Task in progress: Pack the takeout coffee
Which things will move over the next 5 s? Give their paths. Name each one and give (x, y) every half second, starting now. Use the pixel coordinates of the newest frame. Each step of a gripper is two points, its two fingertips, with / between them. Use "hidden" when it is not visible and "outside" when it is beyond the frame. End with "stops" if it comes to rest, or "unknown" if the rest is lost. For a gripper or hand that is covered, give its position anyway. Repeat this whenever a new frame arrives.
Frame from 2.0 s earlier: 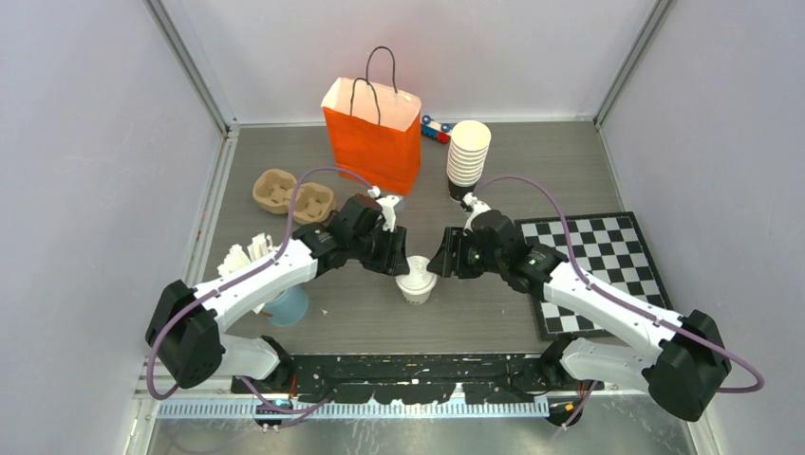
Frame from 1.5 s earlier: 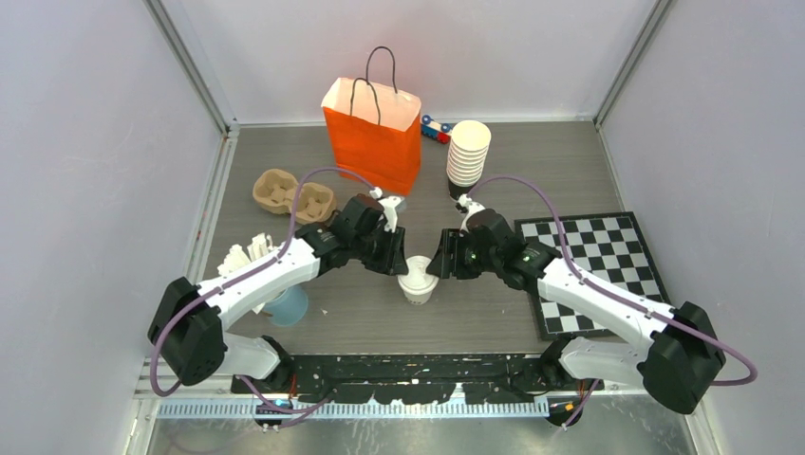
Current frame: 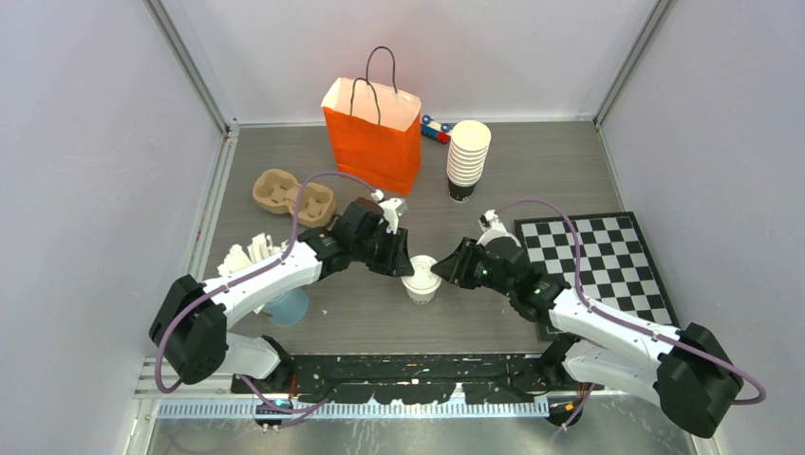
robot's right gripper: (435, 270)/(441, 271) (435, 269)/(442, 271) (443, 261)/(457, 261) (439, 270)/(454, 271) (439, 266)/(446, 267) (438, 267)/(443, 269) (435, 263)/(447, 266) (442, 268)/(457, 271) (439, 282)/(446, 283) (436, 281)/(441, 283) (437, 274)/(448, 277)

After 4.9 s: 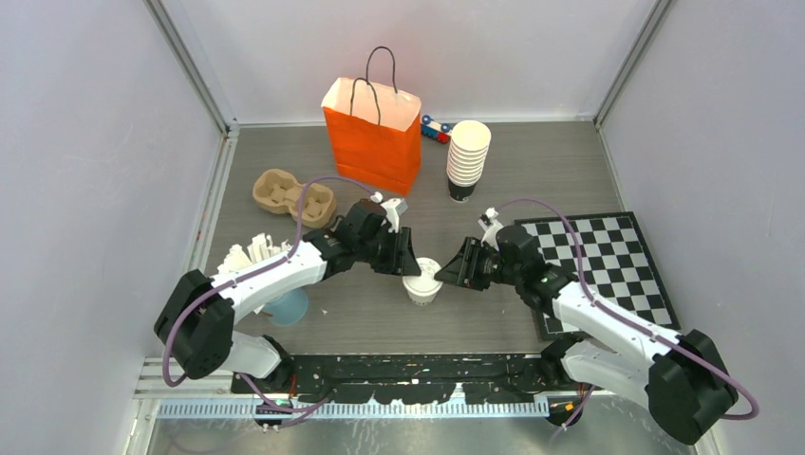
white paper cup with lid: (423, 280) (423, 281) (424, 281) (425, 282) (426, 280) (438, 266) (459, 242) (464, 231) stops
robot's left gripper: (407, 270)/(419, 271) (403, 246)/(426, 251) (353, 230)/(386, 246) (338, 258)/(369, 279) (338, 260)/(369, 282) (338, 261)/(369, 282) stops
robot's right gripper: (436, 276)/(445, 279) (438, 262)/(463, 261) (417, 272)/(449, 258) (412, 278)/(442, 259) (411, 282)/(439, 263) (419, 269)/(447, 254) (450, 232)/(479, 227) (450, 221)/(483, 216) (452, 194)/(486, 192) (490, 113)/(509, 118) (485, 132)/(498, 133)

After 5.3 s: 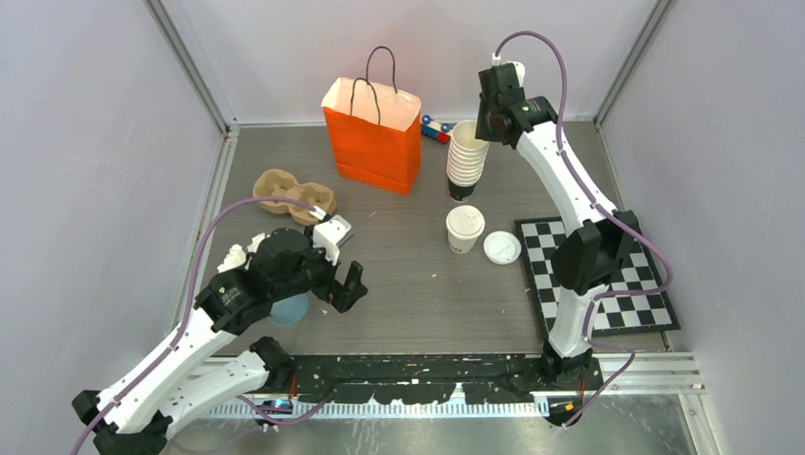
open white paper cup: (468, 146) (472, 145) (477, 145) (476, 145) (475, 145) (475, 144) (472, 141) (473, 135) (477, 118) (459, 167) (414, 260)
robot's left gripper: (338, 263)/(367, 288) (338, 263)/(367, 289) (338, 263)/(367, 289) (338, 263)/(367, 289) (338, 263)/(367, 289) (338, 263)/(367, 289) (339, 263)/(367, 289) (339, 264)/(367, 289) (339, 264)/(368, 290) (330, 259)/(362, 283) (315, 252)/(349, 275)
robot's right gripper: (484, 133)/(495, 134) (488, 134)/(493, 134) (486, 131)/(493, 131) (481, 131)/(492, 132) (487, 128)/(498, 129) (489, 131)/(498, 131) (494, 130)/(494, 130) (493, 124)/(493, 124) (500, 105)/(500, 105) (491, 143)/(491, 143) (428, 252)/(429, 252)

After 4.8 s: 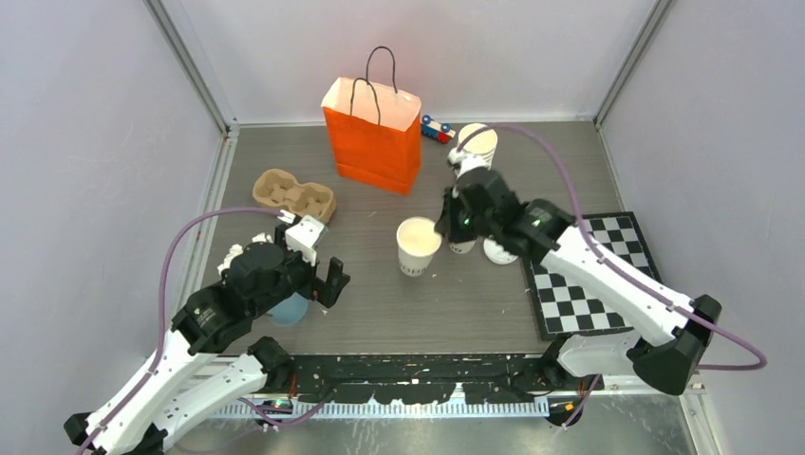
open white paper cup: (418, 246) (408, 289) stops
robot's right gripper: (438, 227)/(438, 227) (425, 271)/(427, 271) (462, 248)/(469, 248) (533, 235)/(541, 241) (517, 249)/(521, 253) (515, 249)/(519, 253) (517, 254)/(522, 259) (519, 250)/(524, 255) (519, 255)/(524, 259) stops

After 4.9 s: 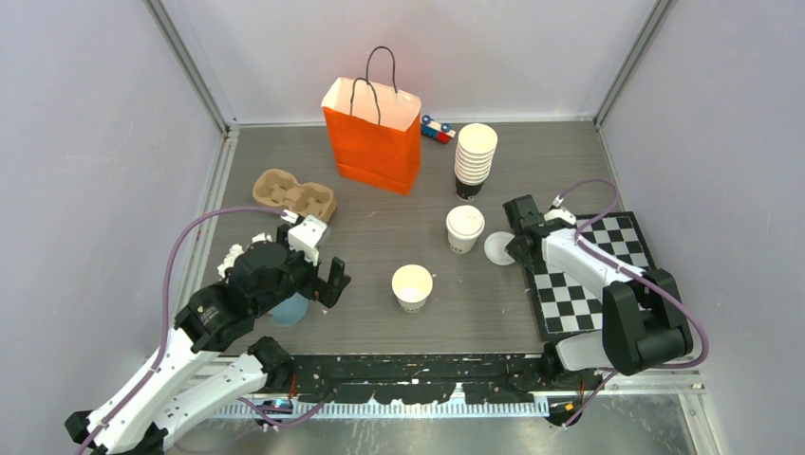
white plastic lid: (502, 249) (501, 249) (500, 248) (497, 251) (492, 259) (489, 265) (488, 268) stops
robot's left gripper: (316, 253)/(350, 276) (316, 253)/(350, 276) (317, 254)/(351, 276) (317, 255)/(351, 278) (356, 257)/(381, 269) (417, 254)/(439, 262) (450, 264)/(471, 269) (456, 259)/(474, 261) (460, 263)/(478, 267) (437, 250)/(457, 258) (412, 249)/(434, 258)
robot's right gripper: (520, 258)/(520, 258) (519, 258)/(519, 258) (518, 255)/(518, 255) (515, 263)/(515, 263) (511, 266)/(511, 266) (508, 269)/(508, 269) (507, 273)/(507, 273) (507, 274)/(507, 274) (515, 261)/(521, 264) (513, 261)/(520, 264) (508, 266)/(514, 268)

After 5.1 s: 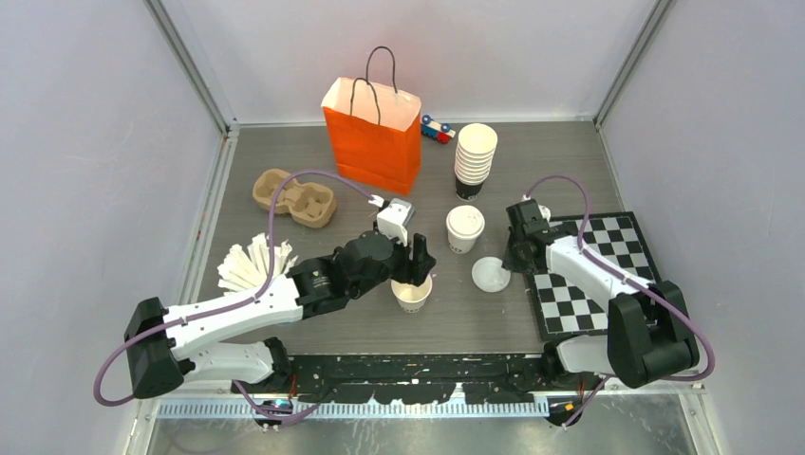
white plastic lid: (491, 274) (489, 267) (491, 260) (491, 258) (492, 257) (493, 255) (492, 253) (493, 254) (492, 253) (490, 254) (484, 265)
robot's right gripper: (507, 267)/(514, 269) (510, 267)/(510, 267) (511, 260)/(511, 260) (509, 258)/(514, 259) (508, 257)/(514, 257) (511, 256)/(511, 256) (511, 253)/(511, 253) (512, 255)/(512, 255) (514, 254)/(514, 254) (511, 255)/(511, 255) (496, 270)/(496, 270)

